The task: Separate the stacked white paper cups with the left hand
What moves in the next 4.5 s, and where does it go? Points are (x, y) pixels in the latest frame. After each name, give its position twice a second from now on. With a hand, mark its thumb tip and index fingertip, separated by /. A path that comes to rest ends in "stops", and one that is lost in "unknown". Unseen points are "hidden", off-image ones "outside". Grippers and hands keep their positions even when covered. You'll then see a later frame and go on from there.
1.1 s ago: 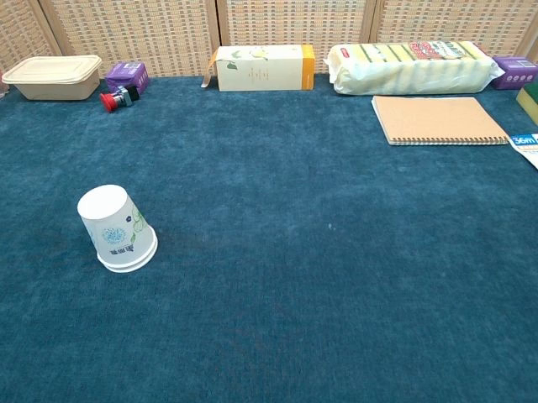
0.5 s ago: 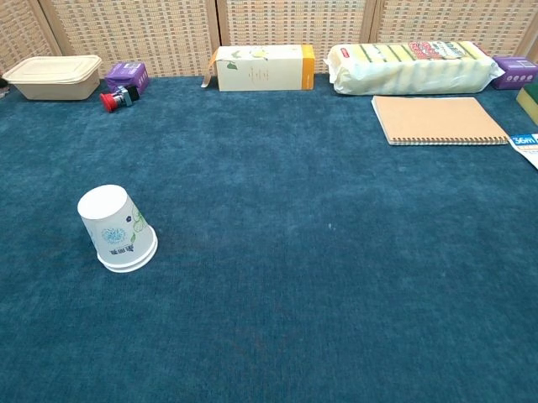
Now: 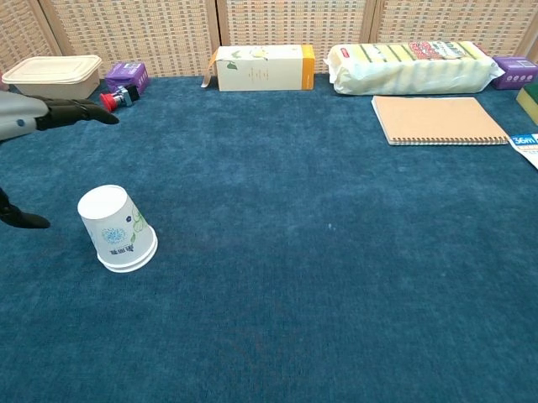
white paper cup: (117, 228) (117, 228) (117, 228) (116, 227) (109, 215) (83, 165) (45, 163) (42, 201) (62, 219) (64, 223)
left robot hand: (49, 224)/(118, 121) (82, 237)/(141, 160) (90, 231)/(137, 176) (91, 227)/(126, 189) (81, 214)/(117, 176) (46, 163)/(88, 120) (9, 162)/(45, 119) (14, 202)/(45, 164) (36, 218)/(76, 164) (36, 220)/(86, 139)

